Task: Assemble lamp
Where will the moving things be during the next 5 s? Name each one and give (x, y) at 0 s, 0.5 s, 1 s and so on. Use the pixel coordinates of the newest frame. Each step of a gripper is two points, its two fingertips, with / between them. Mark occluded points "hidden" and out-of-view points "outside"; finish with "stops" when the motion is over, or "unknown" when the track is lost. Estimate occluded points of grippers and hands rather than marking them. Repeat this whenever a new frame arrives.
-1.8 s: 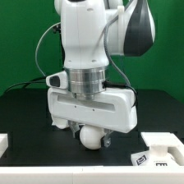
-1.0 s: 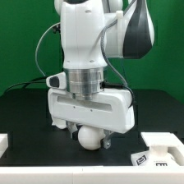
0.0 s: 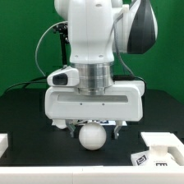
white lamp bulb: (93, 135) (94, 135) (94, 135) (92, 135) (89, 135) (88, 135) (87, 135) (87, 134) (87, 134) (100, 121) (116, 104)
gripper: (78, 137)/(110, 138) (75, 140)/(107, 137) (76, 141)/(107, 136) (73, 140)/(105, 137) (71, 138)/(103, 137) (73, 136)/(104, 134) (74, 138)/(105, 136) (72, 138)/(102, 140) (75, 139)/(100, 140) (85, 125)/(112, 125) (96, 109)/(124, 108)

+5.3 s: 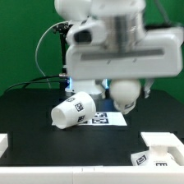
white lamp bulb: (125, 94) (136, 92) (147, 90) (156, 91) (160, 98) (160, 106) (160, 110) (160, 112) stops
gripper: (111, 96)/(142, 95) (128, 79)/(161, 76) (136, 80)/(171, 78) (148, 87)/(182, 84) (150, 91)/(182, 90) (146, 96)/(178, 95) (145, 104)/(177, 104) (146, 105)/(178, 104) (144, 101)/(182, 100) (141, 104)/(180, 102) (143, 102)/(177, 101)

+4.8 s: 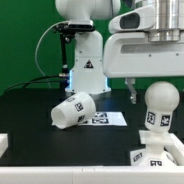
white lamp bulb: (160, 112) (159, 112) (160, 112) (162, 113) (162, 113) (163, 113) (164, 113) (163, 114) (162, 114) stops
white lamp base: (155, 152) (155, 152) (157, 153) (158, 154) stops
gripper: (141, 102)/(180, 101) (144, 102)/(177, 102) (148, 101)/(176, 104) (151, 102)/(174, 106) (142, 102)/(180, 104) (144, 101)/(182, 102) (149, 103)/(182, 104) (149, 102)/(180, 105) (152, 102)/(170, 107) (147, 102)/(182, 107) (151, 102)/outside

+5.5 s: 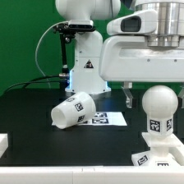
white lamp bulb: (160, 115) (160, 115) (158, 115) (157, 115) (162, 113) (161, 116) (162, 116) (164, 116) (163, 116) (161, 117) (161, 117)
gripper: (136, 107)/(174, 107) (142, 107)/(174, 108) (141, 105)/(174, 109) (149, 104)/(170, 111) (161, 104)/(172, 111) (147, 103)/(180, 109) (144, 105)/(182, 108) (149, 108)/(182, 108) (148, 107)/(181, 109) (153, 108)/(171, 111) (151, 109)/(175, 113)

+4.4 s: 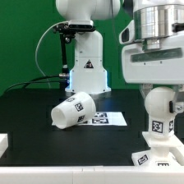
gripper: (153, 108)/(173, 111) (153, 108)/(173, 112) (150, 107)/outside (144, 109)/outside (146, 109)/(180, 108) (143, 108)/(176, 109) (148, 107)/(166, 111) (143, 107)/(171, 112) (145, 107)/(182, 108) (145, 111)/(181, 110) (147, 111)/(179, 111)

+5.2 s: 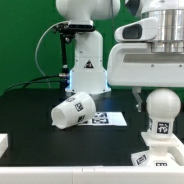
gripper: (147, 111)/(180, 112) (150, 109)/(178, 113) (151, 109)/(169, 114) (145, 106)/(182, 109) (143, 109)/(182, 109) (143, 110)/(177, 108) (145, 110)/(177, 109) (142, 107)/(174, 111) (145, 107)/(171, 112) (162, 106)/(166, 113) (166, 106)/(165, 114)

